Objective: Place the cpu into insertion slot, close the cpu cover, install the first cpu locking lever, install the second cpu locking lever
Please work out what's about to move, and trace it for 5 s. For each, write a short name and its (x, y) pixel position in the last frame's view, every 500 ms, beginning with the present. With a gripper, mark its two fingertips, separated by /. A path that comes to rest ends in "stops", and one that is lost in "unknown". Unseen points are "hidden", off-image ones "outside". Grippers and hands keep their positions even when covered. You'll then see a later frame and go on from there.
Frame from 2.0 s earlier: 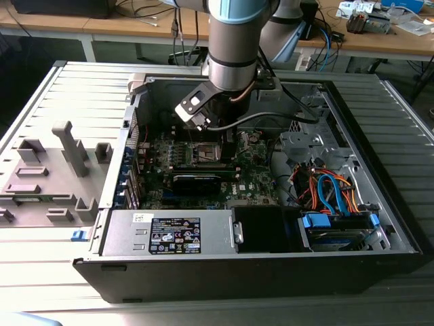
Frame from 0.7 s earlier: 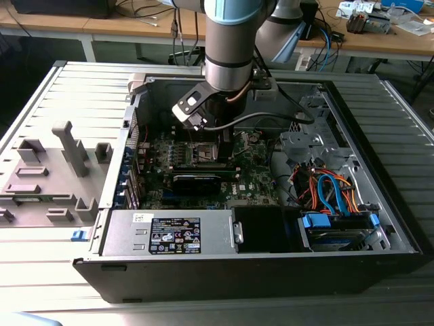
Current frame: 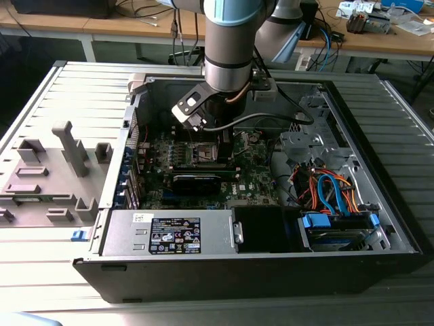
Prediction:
gripper: (223, 162)/(221, 147) (222, 162)/(221, 147) (222, 162)/(221, 147) (222, 162)/(221, 147) (222, 162)/(221, 147) (222, 161)/(221, 147) (222, 161)/(221, 147) (222, 161)/(221, 147) (220, 160)/(219, 145) (217, 158)/(216, 144) (215, 156)/(214, 142)

